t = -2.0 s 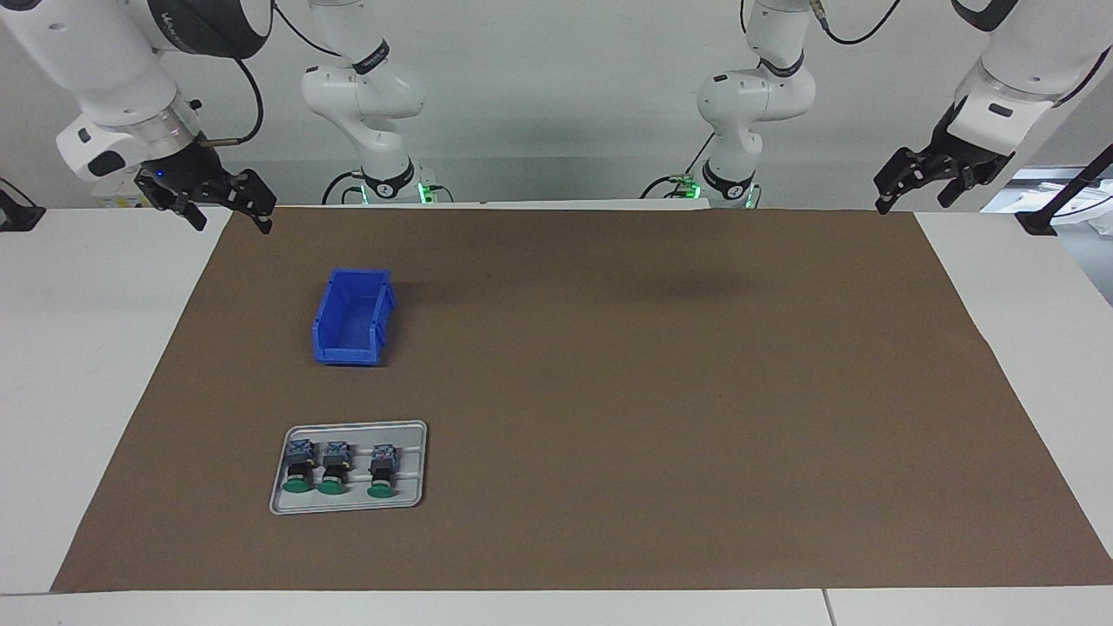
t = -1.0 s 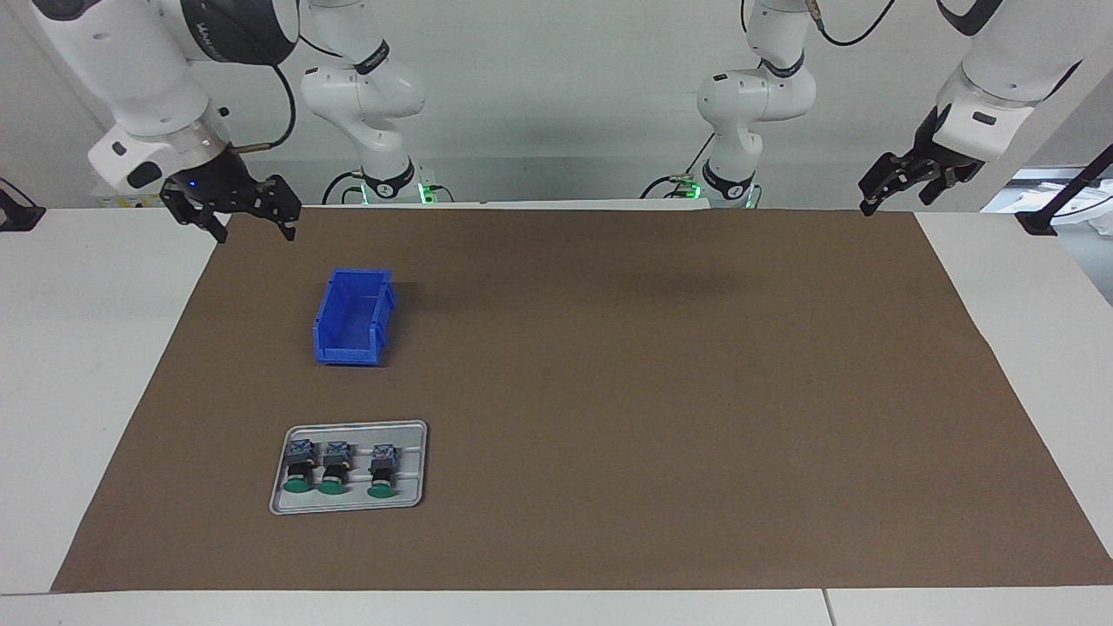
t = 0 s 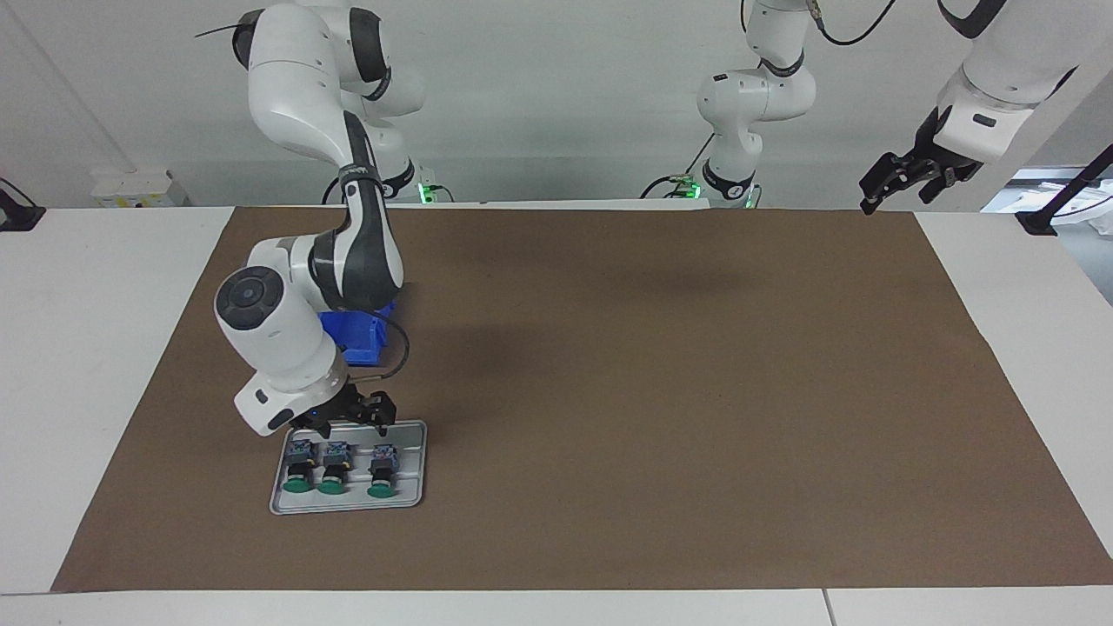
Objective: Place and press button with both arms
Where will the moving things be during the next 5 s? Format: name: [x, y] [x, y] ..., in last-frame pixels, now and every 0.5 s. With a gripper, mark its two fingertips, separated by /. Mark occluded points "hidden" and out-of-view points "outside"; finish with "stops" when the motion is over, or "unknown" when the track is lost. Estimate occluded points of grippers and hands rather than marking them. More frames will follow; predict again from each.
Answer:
green-capped push button: [383, 469] [383, 469] [383, 469] [384, 471] [383, 460] [418, 391] [495, 334] [551, 328] [575, 339] [569, 346] [569, 346]
robot's right gripper: [329, 434]/[381, 432] [355, 463]/[402, 460] [355, 467]/[399, 464] [368, 473]/[392, 471] [366, 469]/[390, 467] [400, 377]/[424, 380] [493, 317]/[512, 328] [553, 318]/[563, 335] [574, 330]/[576, 349] [569, 336]/[571, 354] [567, 329]/[570, 361]

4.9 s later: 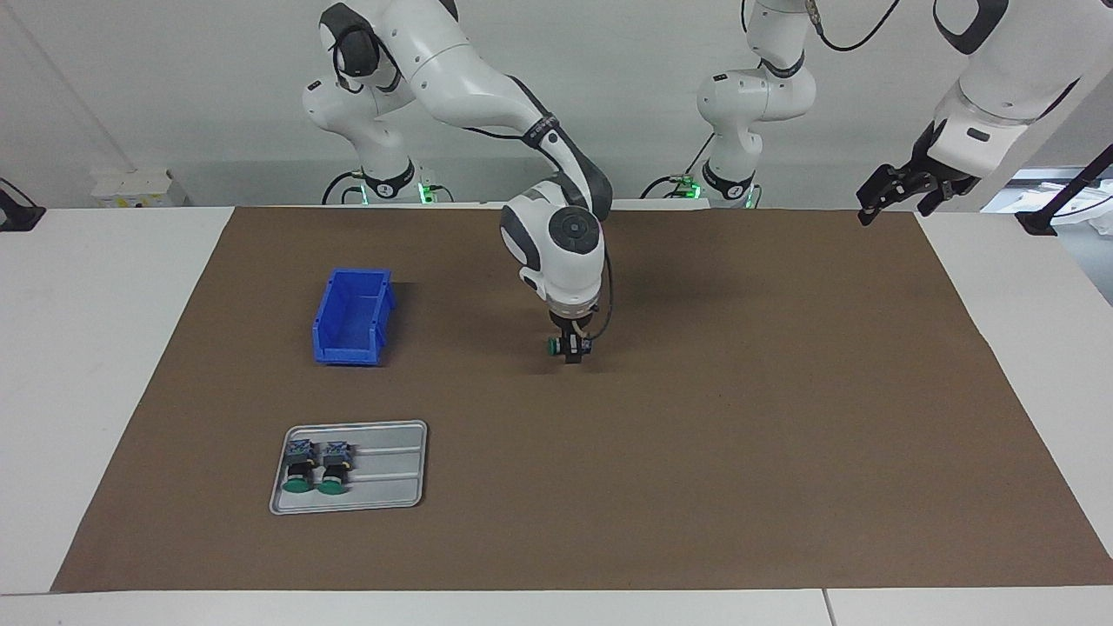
robot's left gripper: [868, 219]/[923, 210] [869, 226]/[924, 216] [858, 234]/[904, 212] [817, 239]/[848, 205] [752, 268]/[764, 227] [661, 314]/[664, 272] [617, 336]/[614, 294] [586, 355]/[583, 315] [579, 365]/[573, 325] [567, 365]/[562, 326] [564, 360]/[561, 340]
robot's right gripper: [568, 331]/[570, 360] [517, 325]/[524, 369] [368, 289]/[393, 330] [241, 226]/[287, 250] [233, 225]/[292, 232] [226, 237]/[288, 237] [220, 238]/[282, 238] stops

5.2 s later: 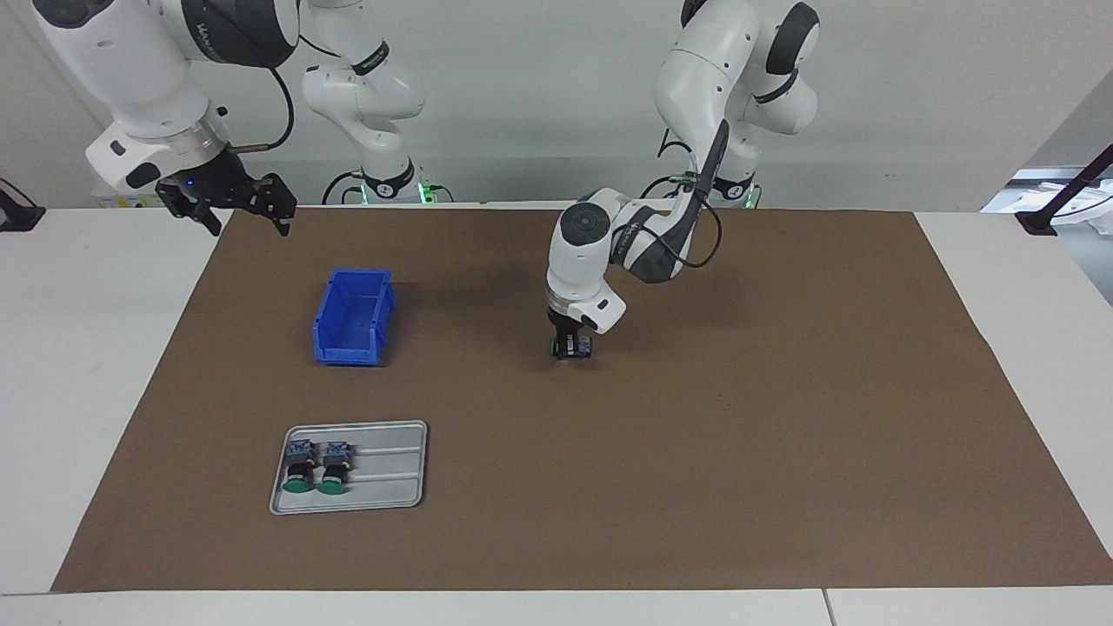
green-capped push button: [570, 346] [575, 348] [609, 350] [615, 351] [611, 349] [625, 337] [632, 337] [626, 336] [619, 336] stops
robot's left gripper: [563, 359]/[561, 343] [566, 361]/[564, 347] [606, 363]/[602, 349] [611, 365]/[606, 351] [597, 359]/[594, 345] [621, 344]/[621, 330] [624, 343]/[624, 328] [620, 341]/[620, 327] [613, 344]/[611, 329] stops

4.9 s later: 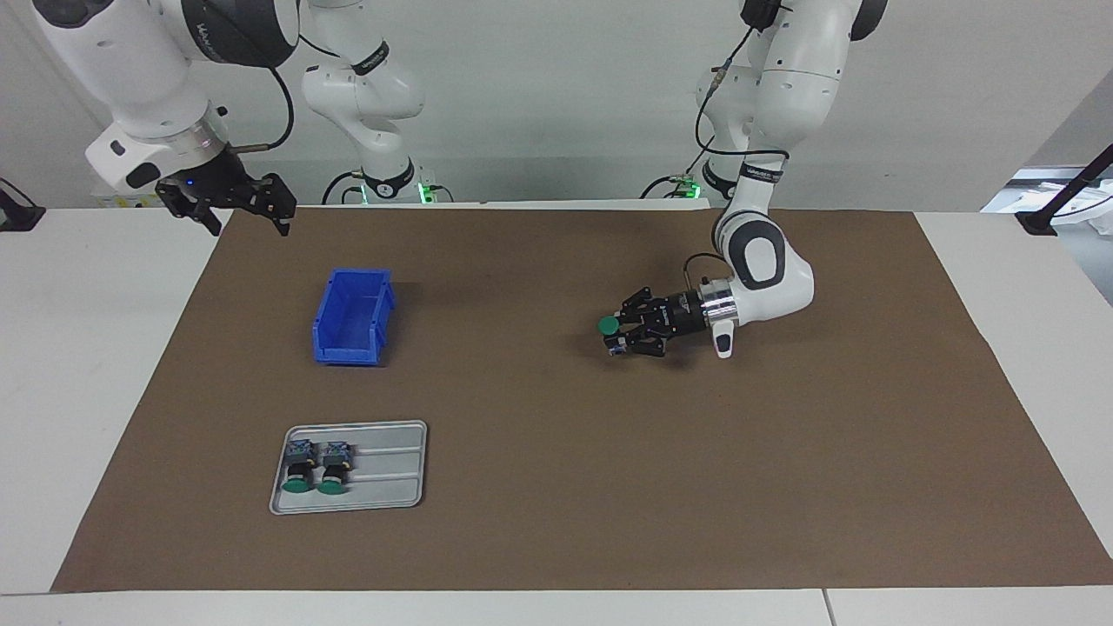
robot's left gripper: [607, 344]/[604, 330] [606, 348]/[603, 333] [604, 351]/[601, 337] [604, 352]/[600, 338] [603, 353]/[600, 339] [603, 353]/[600, 339] [603, 354]/[600, 340] [604, 354]/[600, 340] [614, 366]/[604, 329] [617, 360]/[606, 320] [628, 349]/[621, 310]

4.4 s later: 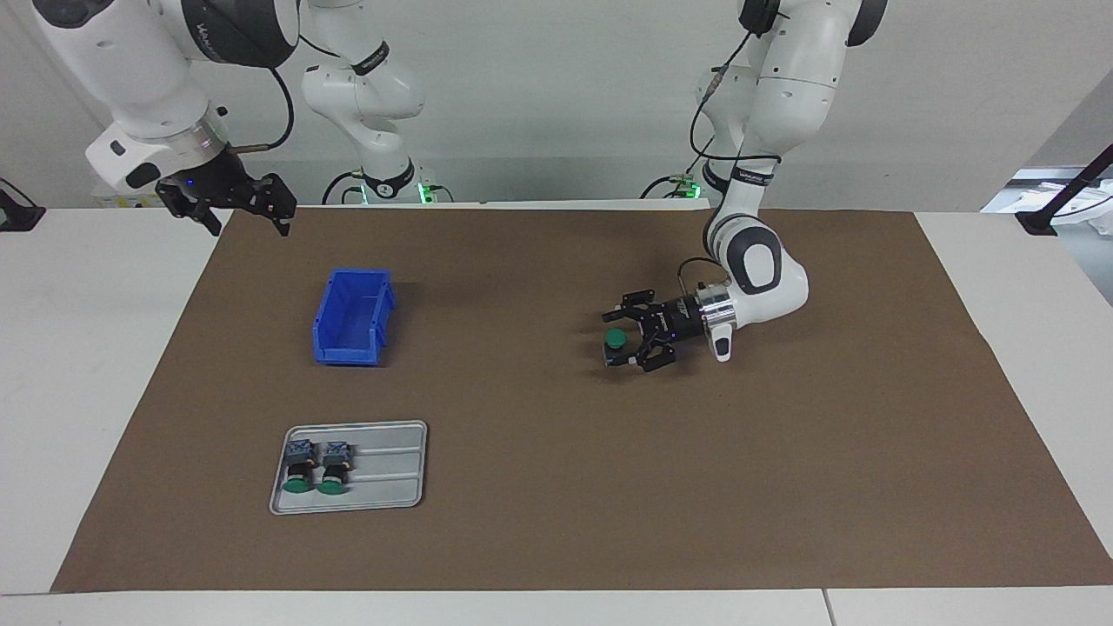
robot's left gripper: [617, 363]/[605, 323] [625, 351]/[617, 311] [658, 343]/[654, 306] [684, 342]/[690, 310] [699, 342]/[720, 315] [686, 332]/[725, 317] [660, 319]/[684, 316] [630, 322]/[633, 322] [621, 336]/[623, 336] stops

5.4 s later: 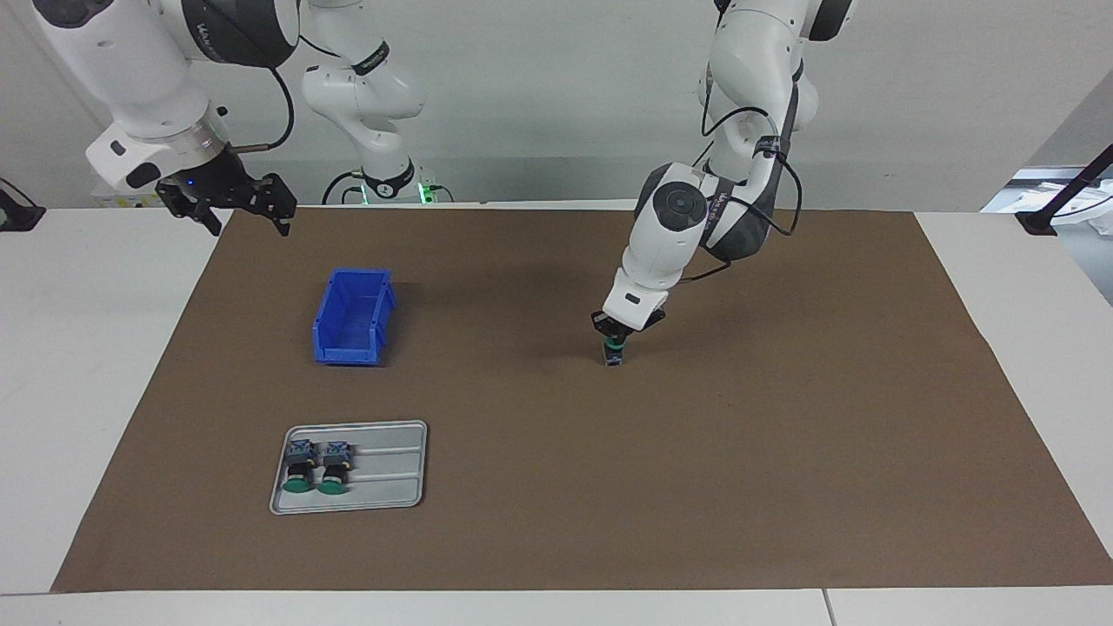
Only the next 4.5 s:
robot's left gripper: [617, 342]/[619, 341] [644, 341]/[659, 337] [672, 336]/[715, 321] [758, 320]/[806, 310] [830, 268]/[880, 258] [842, 255]/[894, 245] [865, 255]/[915, 242] stops
robot's right gripper: [220, 230]/[283, 231] [220, 230]/[283, 231] [220, 230]/[283, 231] [227, 222]/[289, 222] [395, 256]/[455, 254] [582, 317]/[636, 318] [593, 350]/[642, 348] [591, 348]/[636, 345] [595, 349]/[630, 346] [599, 348]/[616, 346]

